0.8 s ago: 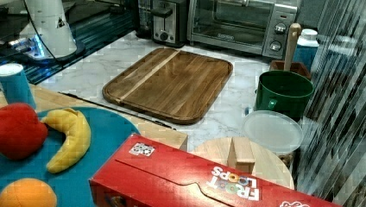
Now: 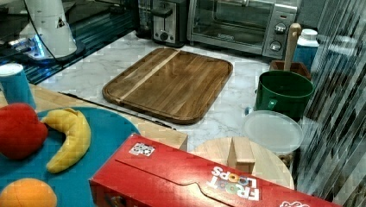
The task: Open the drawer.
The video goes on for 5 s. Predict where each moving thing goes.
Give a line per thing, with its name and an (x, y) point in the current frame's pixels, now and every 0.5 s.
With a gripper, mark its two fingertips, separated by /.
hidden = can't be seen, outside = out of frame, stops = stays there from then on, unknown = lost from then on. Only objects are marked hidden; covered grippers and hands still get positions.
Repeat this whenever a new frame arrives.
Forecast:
black robot gripper: outside outside outside (146, 48)/(170, 33) (125, 74)/(151, 56) (108, 96)/(137, 78) (109, 105)/(139, 89) (109, 113)/(141, 100) (110, 118)/(142, 106) (109, 117)/(143, 105) (109, 116)/(145, 103)

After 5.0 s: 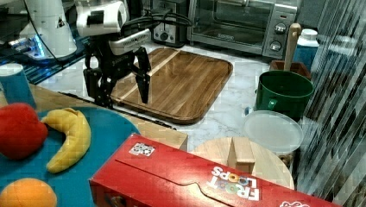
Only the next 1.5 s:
wooden drawer with black handle: (78, 145) (88, 135) (112, 113) (131, 96)
black robot gripper: (109, 116)/(145, 103) (123, 108)/(155, 94) (144, 89)/(171, 78) (162, 73)/(183, 65)

